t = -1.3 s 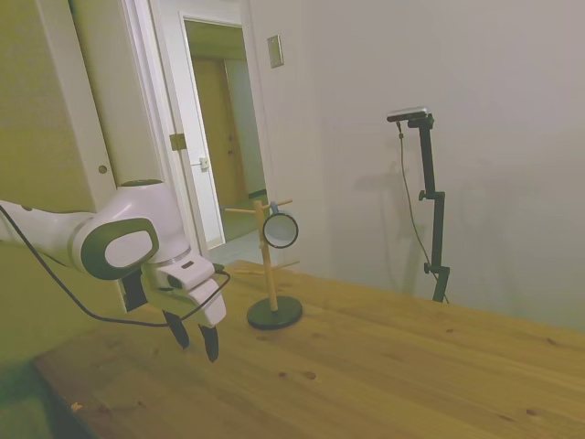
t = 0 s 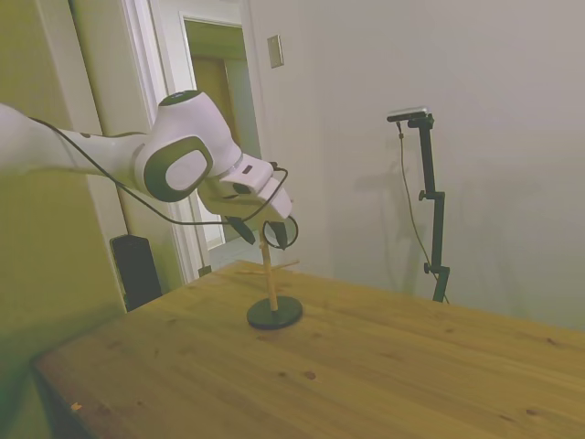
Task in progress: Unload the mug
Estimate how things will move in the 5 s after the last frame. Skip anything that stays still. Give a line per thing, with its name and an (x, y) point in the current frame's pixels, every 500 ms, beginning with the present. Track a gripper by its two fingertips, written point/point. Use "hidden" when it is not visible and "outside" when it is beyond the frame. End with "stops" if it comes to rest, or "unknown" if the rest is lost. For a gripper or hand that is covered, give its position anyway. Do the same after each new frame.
teal enamel mug: (280, 229) (280, 229) (280, 229) (280, 229) (281, 227) (283, 225) (285, 226) (286, 224) (286, 221) (288, 218) (300, 213)
gripper: (286, 246)/(256, 240) (321, 240)/(290, 234) (319, 236)/(288, 231) (319, 238)/(287, 235) (324, 236)/(293, 235) (321, 232)/(291, 231) (312, 229)/(294, 229) (303, 228)/(300, 228) (299, 225)/(299, 225) (302, 221)/(302, 221) (311, 214)/(311, 214)

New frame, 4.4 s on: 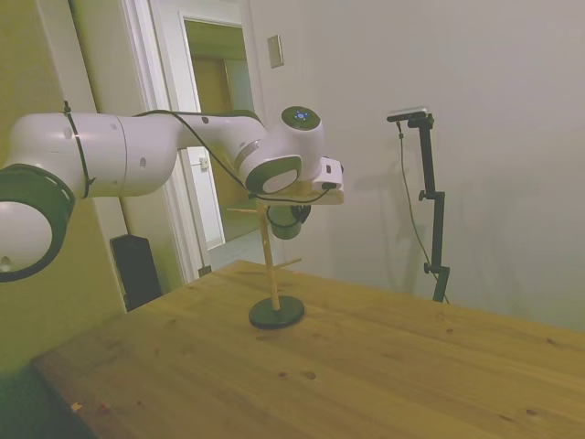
teal enamel mug: (285, 219) (297, 214) (310, 208) (333, 225) (334, 272) (307, 327) (308, 346) (308, 353) stops
gripper: (301, 221)/(301, 221) (309, 215)/(309, 215) (320, 208)/(320, 208) (361, 224)/(361, 224) (351, 295)/(351, 295) (328, 334)/(328, 334) (326, 351)/(326, 351) (325, 359)/(325, 359) (324, 364)/(324, 364) (322, 365)/(322, 365) (327, 351)/(318, 347)

